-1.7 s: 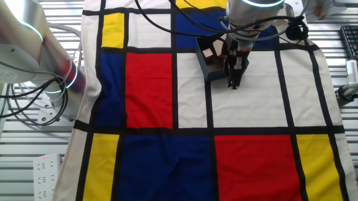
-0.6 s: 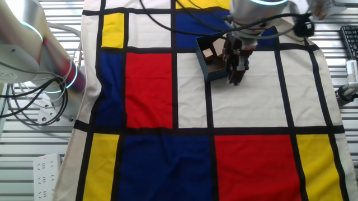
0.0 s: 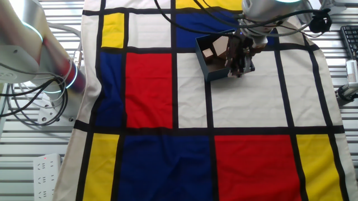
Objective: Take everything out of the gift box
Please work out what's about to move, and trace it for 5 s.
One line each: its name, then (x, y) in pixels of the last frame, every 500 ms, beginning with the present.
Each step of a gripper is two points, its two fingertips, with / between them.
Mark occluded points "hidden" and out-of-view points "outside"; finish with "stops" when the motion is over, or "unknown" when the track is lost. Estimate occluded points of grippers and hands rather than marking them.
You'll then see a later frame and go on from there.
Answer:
black robot gripper: (239, 77)/(233, 74) (238, 75)/(230, 73) (237, 75)/(228, 72) (238, 75)/(229, 71) (248, 68)/(238, 64) (250, 64)/(241, 61) (250, 61)/(242, 59) (251, 59)/(243, 57) (247, 57)/(239, 55) (235, 48)/(229, 46) (228, 38)/(222, 37)

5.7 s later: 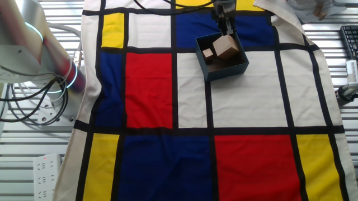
black robot gripper: (230, 35)/(224, 34) (230, 34)/(225, 33) (228, 40)/(225, 30) (229, 41)/(225, 28) (230, 41)/(226, 28) (231, 41)/(227, 28) (231, 41)/(227, 28) (233, 47)/(229, 35) stops

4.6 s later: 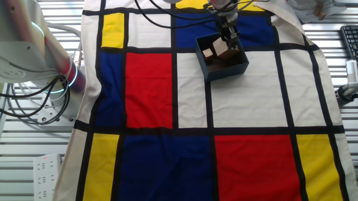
large wooden cube: (226, 47) (226, 47) (226, 47) (226, 47) (226, 47) (226, 47) (226, 46) (225, 41) (223, 30) (220, 18) (219, 12)
black robot gripper: (233, 49)/(229, 36) (234, 49)/(230, 37) (235, 51)/(230, 38) (235, 51)/(230, 38) (236, 51)/(231, 39) (236, 51)/(231, 39) (236, 48)/(231, 37) (237, 44)/(231, 32) (235, 31)/(228, 20) (233, 18)/(225, 8) (231, 14)/(226, 3)

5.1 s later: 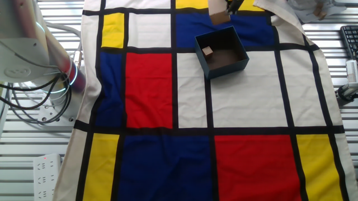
large wooden cube: (219, 11) (213, 9) (211, 8) (211, 9) (211, 9) (211, 9) (212, 10) (214, 17) stops
black robot gripper: (231, 13)/(226, 2) (222, 11)/(219, 1) (218, 11)/(216, 0) (218, 12)/(216, 0) (217, 12)/(216, 0) (218, 12)/(216, 0) (218, 12)/(216, 0) (219, 12)/(217, 0) (221, 15)/(218, 0) (229, 28)/(224, 11) (228, 31)/(223, 15)

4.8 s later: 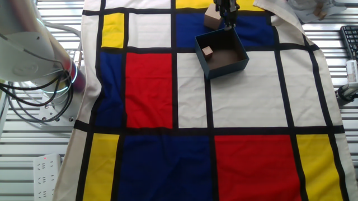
black robot gripper: (229, 29)/(224, 12) (227, 35)/(222, 20) (227, 38)/(222, 23) (221, 43)/(215, 29) (216, 47)/(211, 34) (215, 50)/(210, 39) (215, 53)/(209, 43) (214, 55)/(208, 45) (213, 56)/(207, 48) stops

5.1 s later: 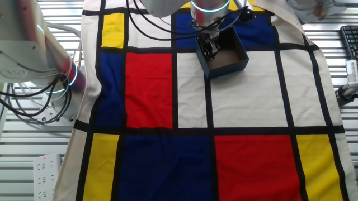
small wooden block: (208, 53) (208, 53) (208, 53) (210, 50) (213, 44) (216, 40) (222, 39) stops
black robot gripper: (211, 58)/(206, 50) (211, 57)/(207, 50) (211, 57)/(207, 51) (214, 53)/(209, 47) (218, 47)/(213, 40) (221, 42)/(216, 35) (227, 40)/(222, 33) (228, 39)/(223, 32) (228, 39)/(223, 33) stops

